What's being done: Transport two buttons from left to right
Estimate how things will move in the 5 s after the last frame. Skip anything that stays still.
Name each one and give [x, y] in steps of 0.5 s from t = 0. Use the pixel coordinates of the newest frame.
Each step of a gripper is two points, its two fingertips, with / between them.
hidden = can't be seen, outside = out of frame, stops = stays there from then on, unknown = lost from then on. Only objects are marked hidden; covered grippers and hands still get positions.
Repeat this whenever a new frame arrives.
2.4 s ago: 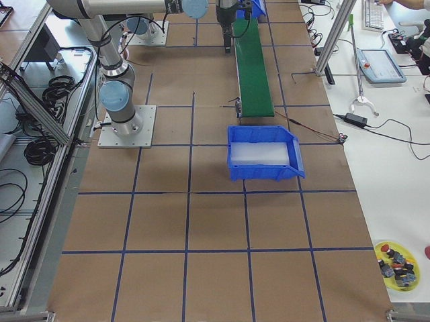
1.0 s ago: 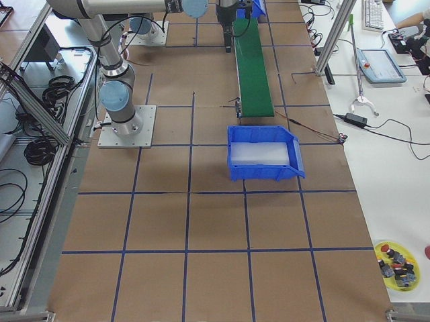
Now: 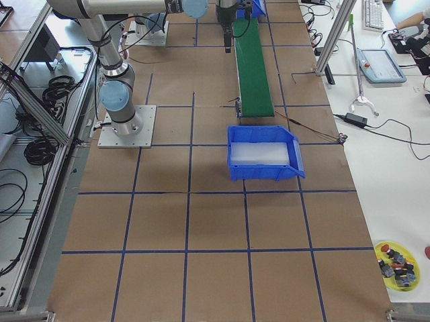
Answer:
robot's left gripper: outside outside outside outside outside/[224, 1] [225, 1]/[224, 8] [224, 4]/[224, 11] [225, 6]/[225, 11] [227, 3]/[227, 6] outside outside

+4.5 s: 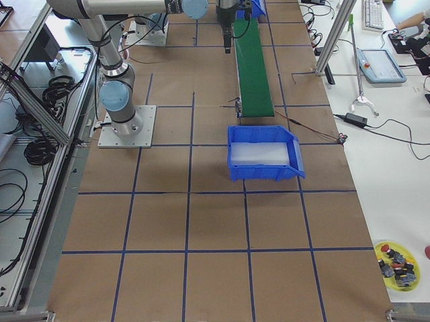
yellow-capped push button: hidden hidden hidden hidden [251, 24] [250, 27] [249, 30] [250, 32] [250, 35] [251, 38] [251, 40]
robot's left gripper: outside outside outside [246, 6]/[246, 10] [248, 24]/[248, 27] [247, 27]/[247, 31] [248, 17]/[249, 25] outside/[249, 7] outside outside outside

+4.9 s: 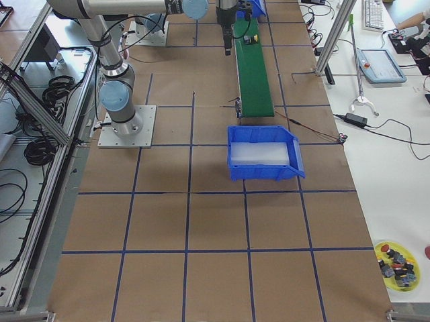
yellow-capped push button: [251, 40] [251, 42] [251, 44] [252, 47] [252, 50] [253, 52] [253, 55] [253, 57] [254, 60] [254, 62] [255, 65]
robot's left gripper: outside outside outside outside/[242, 5] [242, 1]/[243, 8] [242, 3]/[242, 10] [242, 5]/[242, 8] outside outside outside outside/[247, 1]
robot's right gripper: [227, 43]/[228, 55] [227, 43]/[228, 55] [227, 43]/[228, 55] [228, 44]/[229, 56] [228, 44]/[229, 56] [228, 43]/[229, 55] [228, 43]/[229, 55] [228, 43]/[229, 55] [228, 43]/[229, 55] [228, 48]/[228, 60] [233, 57]/[234, 70]

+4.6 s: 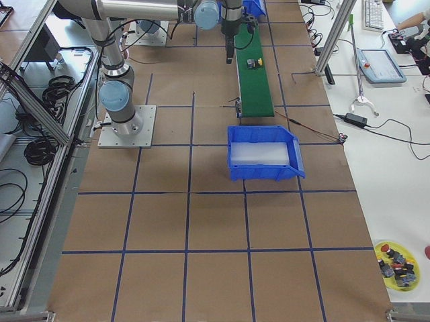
yellow-capped push button: [255, 63] [255, 66] [256, 68] [256, 71] [257, 73] [257, 76] [257, 79] [257, 81] [257, 84] [259, 88] [267, 95]
robot's left gripper: outside [247, 2]/[247, 5] [249, 16]/[249, 19] [250, 21]/[250, 24] [250, 17]/[251, 22] outside/[248, 4] outside outside stops
robot's right gripper: [228, 51]/[229, 63] [235, 58]/[236, 71] [243, 61]/[244, 74] [245, 62]/[247, 76] [247, 64]/[248, 78] [249, 68]/[250, 81] [257, 72]/[258, 86] [258, 75]/[258, 89] [256, 79]/[256, 93] [253, 87]/[254, 93] [260, 86]/[262, 91]

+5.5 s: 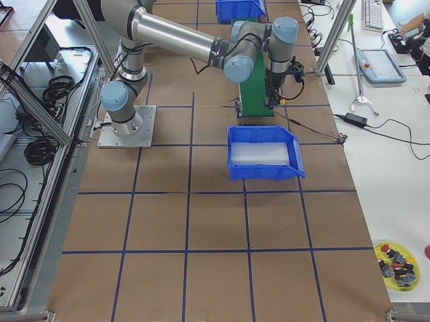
yellow-capped push button: [274, 102] [268, 125] [260, 140] [251, 149] [248, 154] stops
red-capped push button: hidden [253, 44] [253, 46] [253, 49] [254, 51] [254, 54] hidden hidden hidden [256, 66] [256, 68]
robot's right gripper: [269, 101]/[271, 108] [263, 126]/[265, 134] [254, 141]/[256, 149] [244, 150]/[246, 158] [242, 153]/[243, 161] [248, 149]/[251, 163] [253, 141]/[257, 158] [254, 115]/[257, 132] [255, 79]/[256, 94] [251, 60]/[251, 73] [249, 58]/[249, 71]

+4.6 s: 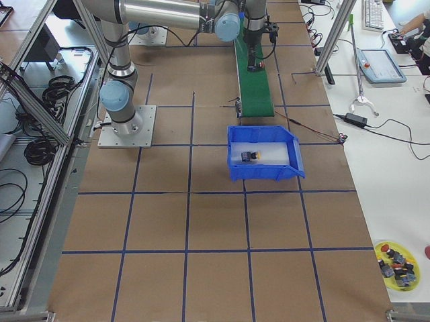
red-capped push button: [256, 66] [257, 69] [257, 72] [258, 74] [258, 77] [259, 80] [258, 82] [256, 83] [262, 89] [267, 107] [272, 128]
robot's right gripper: [250, 57]/[250, 71] [248, 58]/[249, 72] [251, 62]/[251, 75] [256, 65]/[255, 79] [255, 69]/[254, 83] [255, 73]/[254, 87] [258, 76]/[257, 88] [254, 83]/[254, 89] [258, 85]/[259, 91] [267, 119]/[269, 127] [274, 140]/[276, 149]

